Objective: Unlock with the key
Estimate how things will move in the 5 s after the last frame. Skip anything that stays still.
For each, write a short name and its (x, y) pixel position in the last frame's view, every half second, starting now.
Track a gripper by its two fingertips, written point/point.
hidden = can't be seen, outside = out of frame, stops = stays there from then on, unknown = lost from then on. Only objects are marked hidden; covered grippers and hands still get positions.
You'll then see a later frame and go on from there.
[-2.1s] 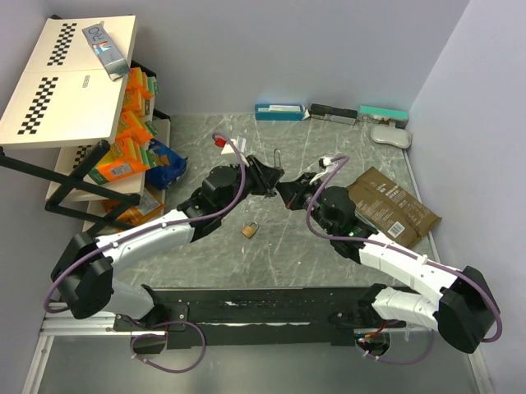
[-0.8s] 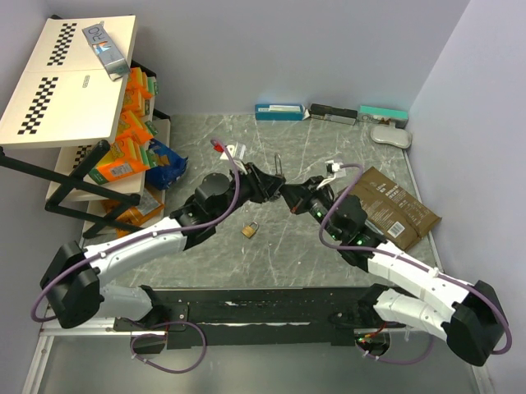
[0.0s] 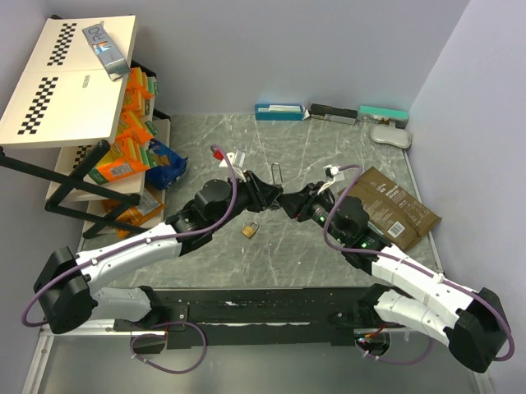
long-shackle brass padlock: (277, 179) (269, 197) (265, 217) (268, 239) (267, 244) (267, 243) (267, 242) (269, 240) (270, 234) (270, 228) (271, 223)
key with dark keychain: (275, 206) (270, 223) (257, 241) (256, 262) (259, 263) (259, 263) (259, 263) (260, 263) (259, 257) (258, 252) (261, 248)
robot's left gripper: (276, 189)/(281, 190) (268, 201)/(274, 201) (264, 224)/(267, 227) (263, 247)/(263, 252) (261, 251)/(261, 256) (262, 250)/(261, 255) (262, 252)/(260, 257) (263, 246)/(262, 251) (264, 237)/(264, 242) (266, 233)/(267, 238) (267, 232)/(269, 236)
robot's right gripper: (278, 194)/(283, 193) (290, 205)/(302, 203) (287, 204)/(298, 194) (280, 228)/(281, 208) (272, 238)/(272, 219) (271, 236)/(270, 223) (270, 229)/(270, 229) (274, 233)/(276, 221) (286, 226)/(292, 213) (271, 223)/(278, 215) (270, 221)/(278, 216)

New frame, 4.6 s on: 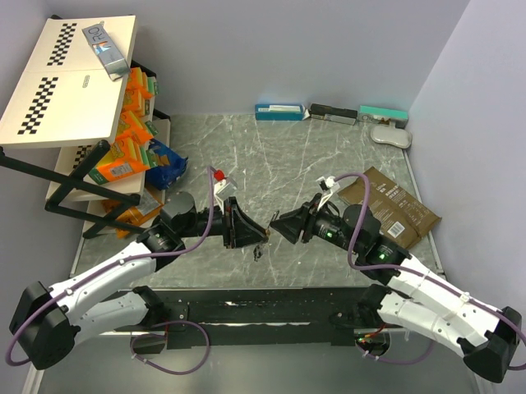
long-shackle brass padlock: (270, 227) (271, 222) (273, 219) (274, 220) (278, 221) (286, 222) (301, 237) (294, 235) (289, 233) (287, 231) (286, 229)
key with dark keychain: (258, 250) (263, 246) (266, 244) (267, 245) (271, 244) (281, 238) (296, 255) (297, 256) (296, 254) (294, 252) (288, 247)
robot's left gripper: (266, 233)/(267, 237) (267, 230)/(269, 234) (269, 228)/(270, 231) (271, 229)/(272, 233) (271, 227)/(273, 231) (269, 223)/(279, 235) (259, 222)/(273, 232) (257, 221)/(272, 231) (255, 227)/(271, 236) (258, 228)/(275, 235) (265, 225)/(281, 231)
robot's right gripper: (271, 222)/(279, 216) (271, 221)/(282, 215) (270, 221)/(278, 217) (266, 217)/(272, 214) (271, 212)/(271, 212) (289, 214)/(289, 214) (304, 228)/(304, 228) (297, 226)/(297, 226) (284, 220)/(284, 220) (285, 222)/(285, 222) (283, 217)/(283, 217)

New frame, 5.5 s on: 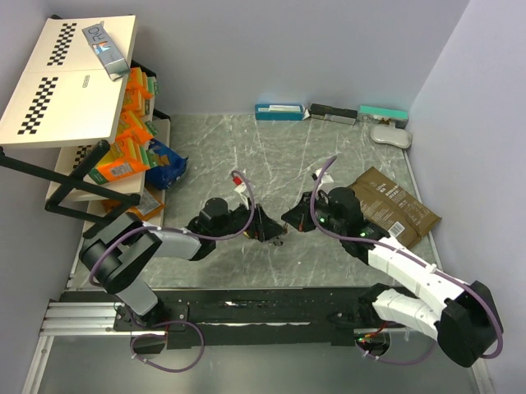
long-shackle brass padlock: (286, 224) (288, 225) hidden hidden hidden (288, 201) (289, 209) (289, 218) (288, 218) (285, 213) (286, 207)
key with dark keychain: (279, 240) (283, 243) (288, 241) (293, 235) (291, 228) (289, 222) (290, 226) (291, 233) (290, 234) (289, 231) (286, 228)
robot's left gripper: (276, 223)/(286, 230) (290, 229)/(293, 232) (293, 226)/(298, 229) (290, 220)/(297, 221) (287, 208)/(294, 209) (284, 201)/(292, 201) (281, 214)/(287, 216) (283, 222)/(288, 225) (284, 224)/(288, 226) (285, 217)/(289, 219) (280, 213)/(285, 215)
robot's right gripper: (283, 216)/(283, 216) (285, 217)/(285, 217) (293, 215)/(293, 215) (298, 209)/(298, 209) (297, 203)/(306, 205) (299, 204)/(314, 208) (302, 199)/(316, 202) (295, 200)/(306, 199) (288, 203)/(296, 201) (285, 204)/(292, 202) (287, 203)/(289, 203)

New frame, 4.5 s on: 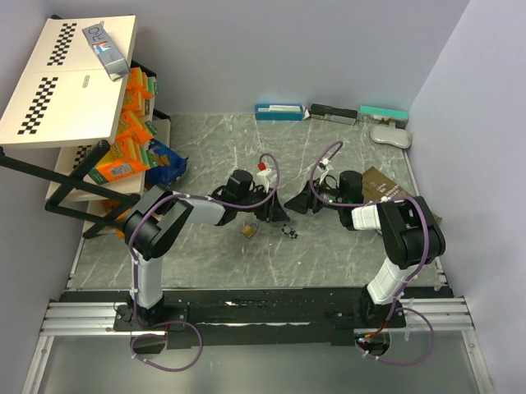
long-shackle brass padlock: (285, 213) (286, 207) (285, 201) (282, 198) (284, 208) (284, 212) (283, 210) (283, 206) (282, 202) (280, 198) (279, 197)
key with dark keychain: (288, 231) (286, 228) (284, 225) (282, 221) (284, 230) (284, 232) (285, 231) (282, 228) (280, 224) (279, 221) (278, 218)
robot's left gripper: (285, 217)/(289, 219) (280, 213)/(285, 215) (279, 203)/(286, 204) (278, 200)/(285, 201) (281, 213)/(286, 215) (281, 215)/(286, 216) (280, 213)/(285, 214) (277, 209)/(283, 210) (275, 203)/(282, 203) (278, 203)/(285, 203) (268, 198)/(279, 199)
robot's right gripper: (285, 204)/(292, 202) (287, 203)/(289, 203) (290, 199)/(292, 199) (291, 198)/(299, 198) (285, 193)/(296, 192) (283, 195)/(292, 194) (284, 194)/(288, 194) (286, 191)/(288, 191) (287, 197)/(288, 197) (283, 193)/(291, 194) (287, 191)/(297, 193)

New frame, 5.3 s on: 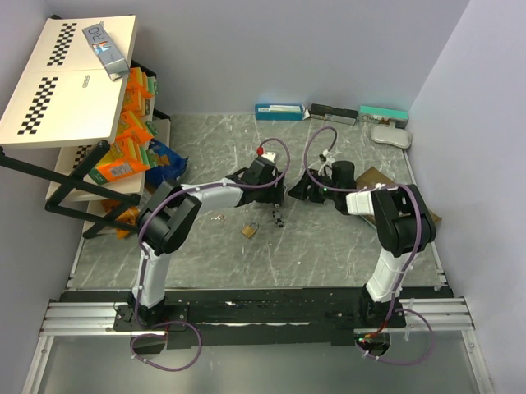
long-shackle brass padlock: (279, 197) (279, 197) (279, 197) (281, 198) (329, 218) (334, 220) (334, 219) (334, 219) (334, 219) (331, 219) (322, 214)
robot's left gripper: (264, 196)/(282, 198) (268, 198)/(284, 201) (274, 198)/(284, 200) (277, 199)/(284, 201) (276, 216)/(276, 216) (277, 210)/(296, 218) (276, 198)/(297, 206) (268, 198)/(289, 206) (266, 196)/(288, 204) (264, 200)/(285, 209) (274, 210)/(294, 219)
robot's right gripper: (289, 193)/(300, 195) (292, 192)/(305, 193) (296, 194)/(309, 195) (301, 192)/(315, 194) (307, 197)/(322, 197) (323, 201)/(341, 206) (330, 207)/(348, 214) (332, 214)/(346, 219) (335, 213)/(345, 216) (334, 212)/(339, 214) (324, 207)/(330, 210)

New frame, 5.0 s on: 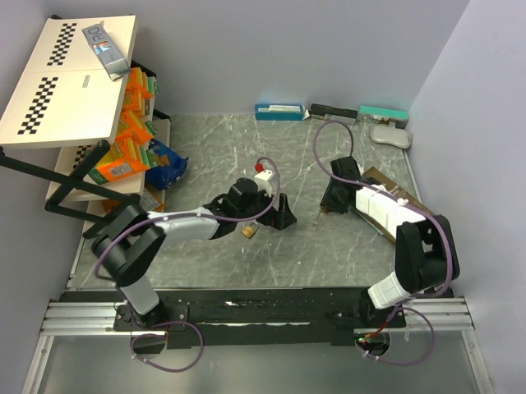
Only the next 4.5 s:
long-shackle brass padlock: (321, 213) (314, 212) (309, 205) (308, 205) (308, 206) (307, 209) hidden hidden hidden (300, 220)
robot's left gripper: (276, 211)/(295, 220) (294, 215)/(311, 221) (299, 220)/(314, 225) (303, 222)/(313, 224) (305, 220)/(310, 221) (302, 222)/(304, 223) (299, 220)/(301, 221) (288, 219)/(291, 220) (268, 216)/(288, 226) (256, 217)/(279, 228)
robot's right gripper: (323, 207)/(329, 209) (313, 206)/(319, 209) (310, 197)/(315, 200) (310, 198)/(315, 201) (310, 199)/(315, 202) (307, 203)/(313, 206) (309, 204)/(314, 207) (304, 206)/(310, 210) (301, 210)/(307, 213) (303, 214)/(309, 217)

